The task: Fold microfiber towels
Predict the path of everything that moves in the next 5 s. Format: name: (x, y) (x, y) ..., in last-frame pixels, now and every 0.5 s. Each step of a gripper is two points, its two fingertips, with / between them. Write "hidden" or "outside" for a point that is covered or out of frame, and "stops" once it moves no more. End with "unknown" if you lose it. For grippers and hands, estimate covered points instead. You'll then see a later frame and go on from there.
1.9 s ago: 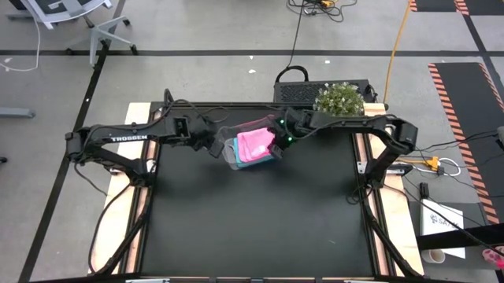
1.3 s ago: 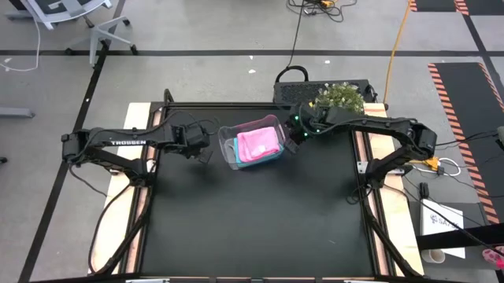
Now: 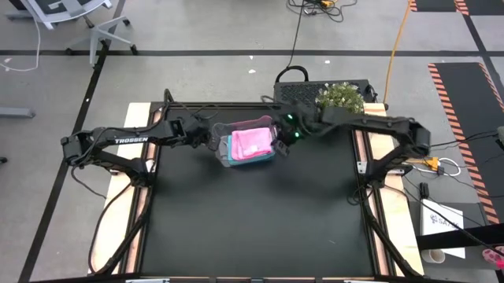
robot's right gripper: (271, 146)/(271, 146) (260, 137)/(260, 137) (263, 154)/(263, 154) (256, 139)/(256, 139) (243, 151)/(243, 151) (240, 160)/(240, 160) (234, 145)/(234, 145) (235, 144)/(235, 144) (234, 142)/(234, 142) (243, 140)/(243, 140) (259, 154)/(259, 154)

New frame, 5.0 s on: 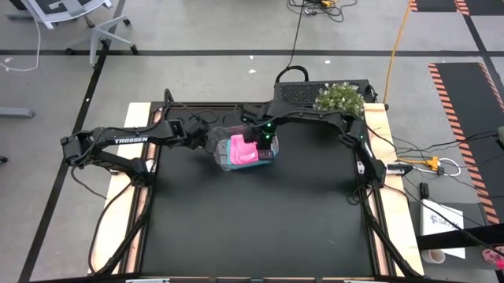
robot's left gripper: (206, 140)/(207, 140) (206, 139)/(207, 140) (206, 144)/(208, 144) (204, 136)/(205, 137) (196, 147)/(196, 148) (208, 156)/(209, 157) (214, 150)/(215, 151) (215, 148)/(216, 149) (202, 149)/(202, 149) (197, 155)/(197, 155) (196, 158)/(196, 158)
robot's right gripper: (259, 154)/(259, 154) (269, 171)/(269, 171) (258, 158)/(258, 158) (259, 135)/(259, 135) (295, 139)/(295, 139) (303, 139)/(303, 139) (302, 139)/(302, 139) (303, 143)/(303, 143) (305, 152)/(305, 152) (309, 153)/(309, 153) (310, 153)/(310, 153)

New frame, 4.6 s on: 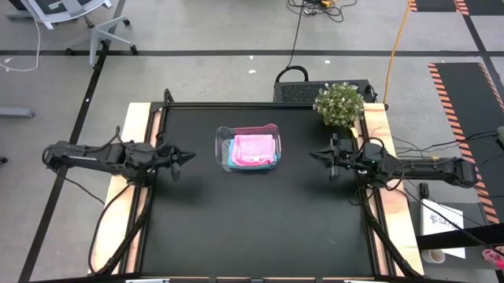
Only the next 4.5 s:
robot's right gripper: (310, 153)/(310, 153) (310, 152)/(310, 152) (309, 152)/(309, 152) (311, 151)/(311, 151) (324, 147)/(324, 147) stops

